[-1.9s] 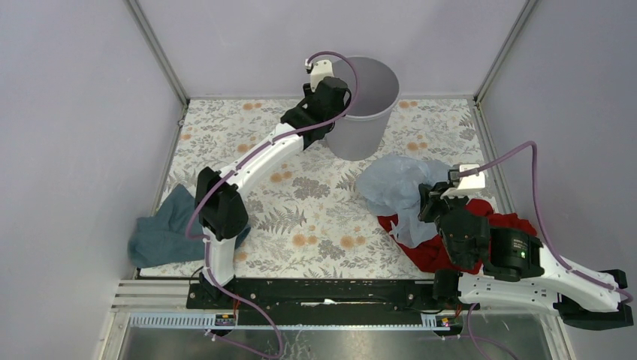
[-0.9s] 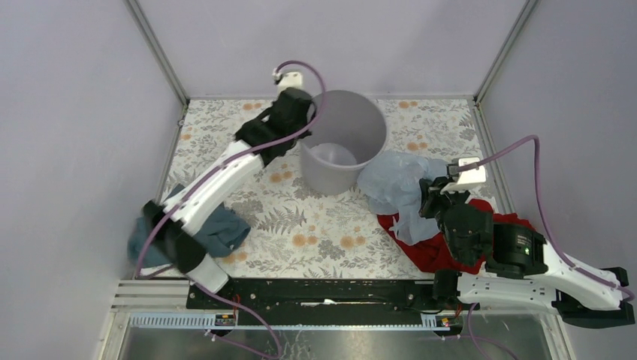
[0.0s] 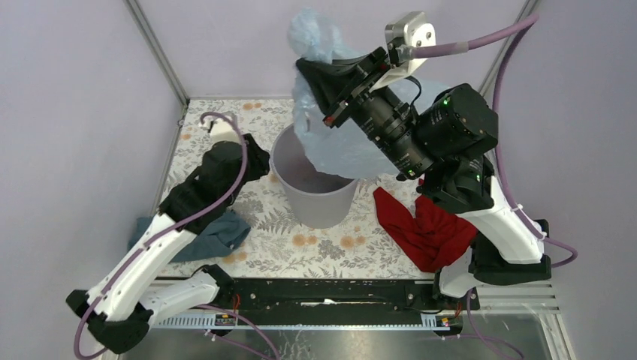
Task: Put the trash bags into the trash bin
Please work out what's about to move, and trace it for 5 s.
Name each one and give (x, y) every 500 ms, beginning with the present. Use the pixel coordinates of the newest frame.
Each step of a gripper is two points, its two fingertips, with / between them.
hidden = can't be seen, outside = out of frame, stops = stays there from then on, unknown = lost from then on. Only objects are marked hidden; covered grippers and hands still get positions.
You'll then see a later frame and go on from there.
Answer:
light blue plastic trash bag: (348, 111) (285, 103) (308, 125) (320, 146) (325, 157) (322, 163) (324, 158) (323, 160) stops
robot's left gripper: (256, 156)/(267, 153) (221, 157)/(239, 149) (204, 148)/(236, 138) (271, 112)/(303, 112) (314, 148)/(337, 147) (291, 126)/(320, 130) (315, 152)/(336, 159) (303, 155)/(328, 160) (283, 152)/(309, 160) (274, 156)/(300, 161) (279, 152)/(303, 154)
robot's right gripper: (300, 58)/(300, 58) (330, 60)/(330, 60) (357, 106)/(357, 106) (366, 123)/(366, 123) (360, 131)/(360, 131) (352, 135)/(352, 135) (332, 113)/(332, 113) (333, 119)/(333, 119) (313, 131)/(313, 131) (306, 147)/(308, 146) (309, 151)/(321, 146)

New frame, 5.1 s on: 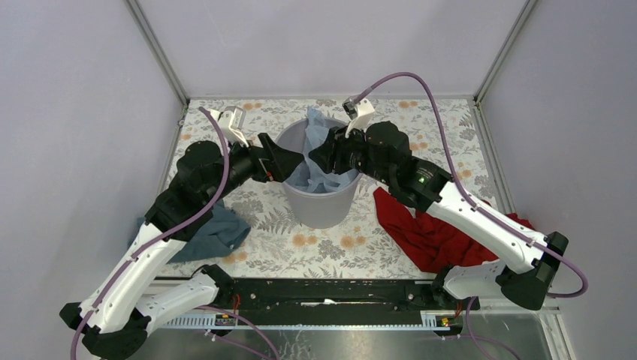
robot's left gripper: (279, 152)/(303, 154) (278, 154)/(303, 154) (278, 147)/(305, 146) (287, 132)/(315, 131) (301, 121)/(311, 121) (246, 126)/(249, 125) (245, 151)/(246, 151) (251, 154)/(252, 154) (239, 159)/(241, 158) (247, 170)/(272, 158) (263, 159)/(285, 148)
robot's right gripper: (309, 153)/(320, 149) (297, 145)/(322, 134) (326, 136)/(326, 136) (331, 137)/(331, 137) (338, 135)/(338, 135) (369, 135)/(369, 135) (365, 151)/(398, 146) (349, 170)/(376, 170) (363, 174)/(363, 174) (351, 182)/(351, 182) (354, 181)/(354, 181)

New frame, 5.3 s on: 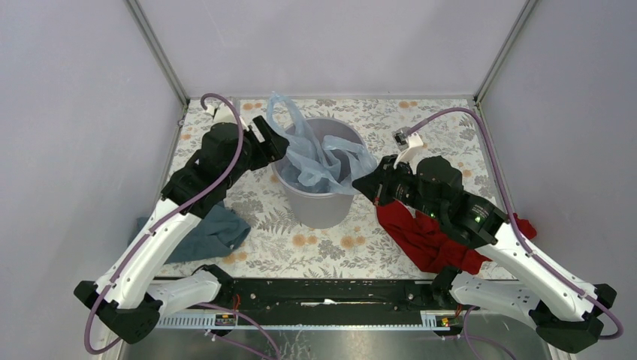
light blue plastic trash bag: (317, 158) (317, 158) (313, 169) (309, 177) (308, 177) (307, 179) (309, 180) (310, 178) (312, 177) (316, 176) (317, 174)
robot's left gripper: (265, 149)/(287, 140) (279, 134)/(279, 134) (252, 173)/(252, 173) (268, 197)/(268, 197) (268, 194)/(268, 194) (270, 194)/(270, 194) (270, 193)/(270, 193) (255, 197)/(274, 193) (225, 165)/(256, 164) (245, 161)/(275, 161) (257, 154)/(259, 153)
robot's right gripper: (354, 181)/(354, 181) (354, 181)/(354, 181) (364, 190)/(364, 190) (366, 204)/(371, 202) (359, 190)/(385, 169) (313, 189)/(332, 157) (329, 184)/(344, 165) (352, 151)/(352, 151) (353, 155)/(353, 155) (355, 151)/(360, 148) (362, 146)/(370, 142)

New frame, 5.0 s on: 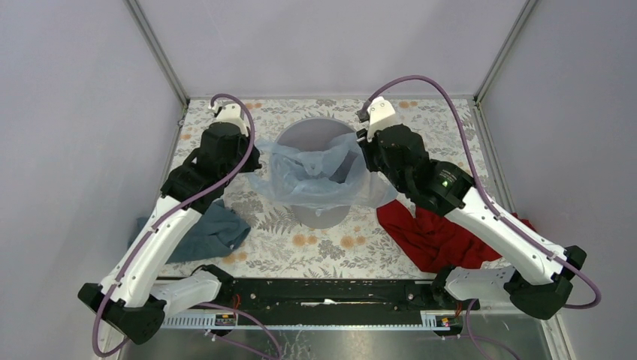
light blue plastic trash bag: (317, 174) (317, 162) (318, 161) (315, 161) (313, 163) (315, 163) (313, 166) stops
robot's left gripper: (257, 152)/(258, 152) (255, 135)/(255, 135) (258, 130)/(258, 130) (271, 158)/(271, 158) (273, 175)/(273, 175) (273, 180)/(273, 180) (276, 195)/(276, 195) stops
robot's right gripper: (364, 144)/(372, 140) (372, 128)/(378, 126) (362, 122)/(373, 120) (349, 128)/(375, 123) (354, 140)/(381, 137) (370, 145)/(399, 142) (366, 168)/(370, 168) (364, 179)/(369, 179) (374, 168)/(400, 167) (316, 132)/(348, 119) (284, 179)/(306, 168)

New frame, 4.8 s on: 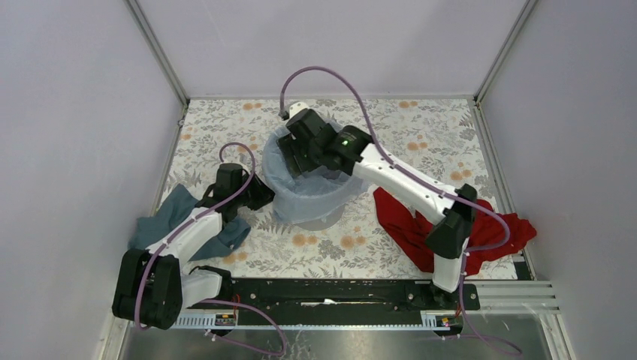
robot's left gripper: (278, 195)/(278, 195) (278, 194)/(278, 194) (278, 196)/(278, 196) (278, 195)/(278, 195) (277, 196)/(278, 196) (276, 198)/(277, 198) (275, 197)/(276, 197) (272, 197)/(277, 194) (261, 197)/(273, 191) (260, 201)/(275, 192) (271, 217)/(284, 208)
robot's right gripper: (292, 167)/(313, 155) (285, 188)/(308, 178) (294, 164)/(320, 153) (294, 149)/(306, 144) (302, 166)/(327, 153) (305, 191)/(328, 178) (303, 198)/(326, 185) (301, 198)/(325, 185) (301, 187)/(326, 174) (297, 174)/(323, 160) (301, 156)/(329, 141)

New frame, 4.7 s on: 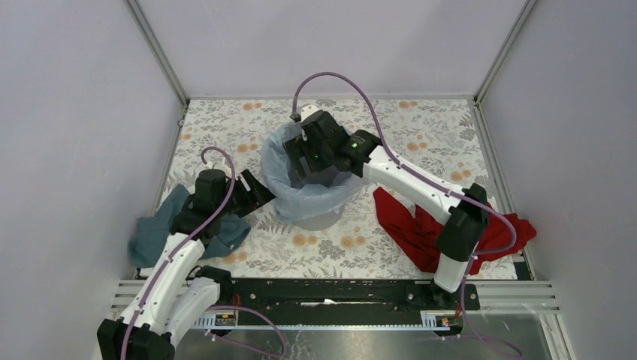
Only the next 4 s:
grey trash bin: (312, 174) (314, 173) (324, 164) (325, 162) (325, 162) (327, 156) (337, 121) (344, 102) (344, 102)
light blue plastic trash bag: (313, 170) (315, 169) (324, 159) (326, 156) (326, 156) (328, 150) (336, 113) (344, 95) (344, 95)
robot's left gripper: (262, 202)/(275, 194) (277, 218)/(290, 209) (281, 206)/(297, 195) (260, 195)/(282, 184) (242, 184)/(266, 175) (232, 188)/(258, 179) (223, 186)/(250, 179) (219, 185)/(247, 178) (197, 145)/(230, 137)
robot's right gripper: (297, 169)/(323, 155) (313, 154)/(341, 138) (353, 199)/(380, 184) (337, 222)/(359, 210) (312, 234)/(336, 224) (292, 202)/(319, 202) (317, 159)/(343, 164) (342, 151)/(370, 153) (396, 142)/(431, 141)

